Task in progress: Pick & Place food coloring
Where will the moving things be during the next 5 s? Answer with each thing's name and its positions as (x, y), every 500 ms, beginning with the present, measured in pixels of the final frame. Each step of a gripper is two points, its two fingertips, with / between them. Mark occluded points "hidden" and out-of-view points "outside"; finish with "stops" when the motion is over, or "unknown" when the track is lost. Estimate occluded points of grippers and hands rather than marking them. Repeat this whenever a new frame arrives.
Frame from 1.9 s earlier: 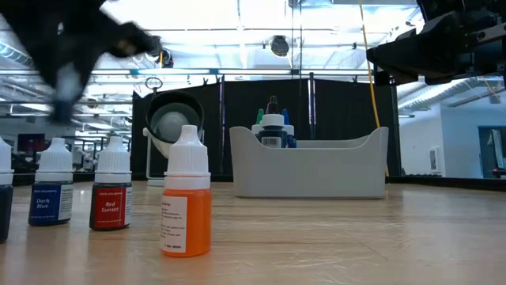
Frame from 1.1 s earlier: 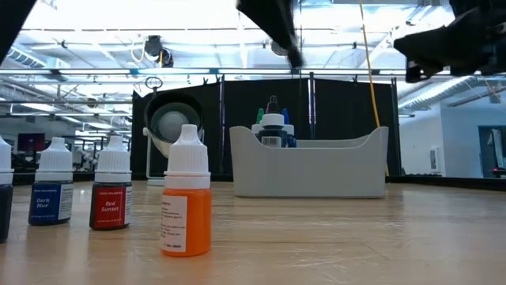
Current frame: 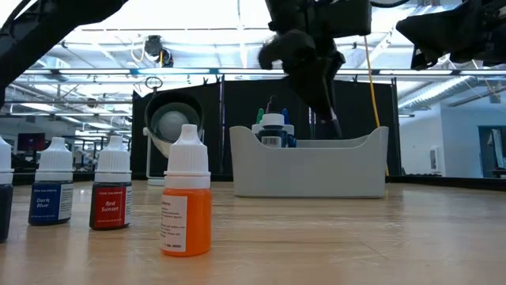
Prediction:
dark food coloring bottle: (334, 125) (332, 142) (334, 142) hidden hidden hidden hidden hidden hidden hidden hidden
robot's left gripper: (327, 114)/(324, 116) (327, 134)/(323, 136) (330, 133)/(325, 135) (321, 149)/(316, 151) (317, 150)/(313, 152) (317, 150)/(310, 153) outside outside (150, 22)/(149, 21) (145, 64)/(144, 64) (153, 61)/(152, 60)
robot's right gripper: (397, 41)/(396, 42) (397, 41)/(396, 42) (397, 41)/(396, 42) (397, 38)/(396, 39) (397, 37)/(396, 38) (397, 37)/(396, 38) (397, 37)/(396, 38) (402, 32)/(401, 34) (408, 29)/(406, 30) (408, 24)/(406, 25) (408, 35)/(406, 36)

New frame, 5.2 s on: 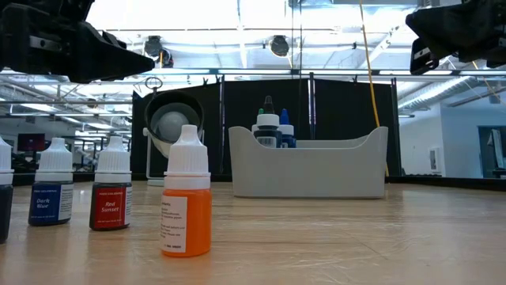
red food coloring bottle: hidden hidden hidden hidden hidden hidden hidden hidden hidden (195, 184) (196, 170)
robot's left gripper: (153, 61)/(151, 60) (153, 64)/(151, 63) (153, 63)/(151, 62) (152, 73)/(150, 71) (150, 81)/(148, 80) (149, 86)/(147, 84) (149, 88)/(146, 86) (147, 93)/(145, 92) stops
robot's right gripper: (408, 35)/(406, 36) outside (289, 14)/(289, 14) outside (81, 32)/(81, 33) (169, 82)/(133, 85) (167, 111)/(139, 118) (174, 161)/(152, 161) (194, 174)/(173, 174) (191, 174)/(175, 174) (183, 172)/(177, 173)

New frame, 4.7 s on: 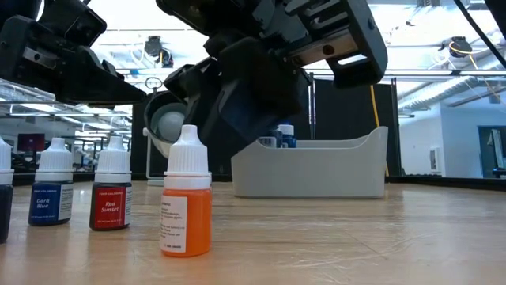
red food coloring bottle: (195, 184) (198, 161) hidden hidden (322, 112) hidden hidden hidden hidden hidden hidden
robot's right gripper: (187, 174)/(176, 174) (186, 148)/(178, 150) outside (293, 47)/(291, 48) (314, 90)/(313, 91) (310, 130)/(310, 131) (307, 143)/(308, 143) (308, 164)/(309, 164) (300, 170)/(301, 170) (304, 142)/(306, 143) (336, 64)/(334, 66)

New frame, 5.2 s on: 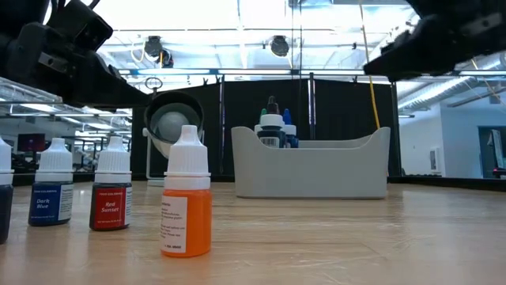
robot's left gripper: (152, 99)/(150, 98) (160, 103)/(159, 102) (161, 102)/(159, 101) (161, 101)/(159, 100) (159, 27)/(156, 25) outside outside outside outside outside outside
robot's right gripper: (358, 67)/(358, 67) (384, 62)/(384, 62) (387, 52)/(387, 52) (387, 53)/(387, 53) (387, 54)/(387, 54) (387, 56)/(387, 56) (388, 61)/(388, 61) stops

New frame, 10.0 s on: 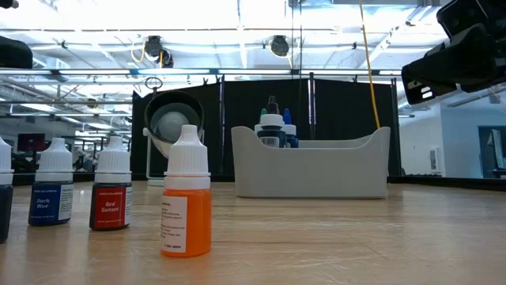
orange food coloring bottle: hidden hidden hidden hidden hidden hidden hidden (15, 65) (131, 88) (249, 41) (316, 37)
robot's left gripper: outside outside outside outside outside outside outside outside (125, 110)/(109, 107) (254, 48)/(253, 43) (312, 48)/(312, 42)

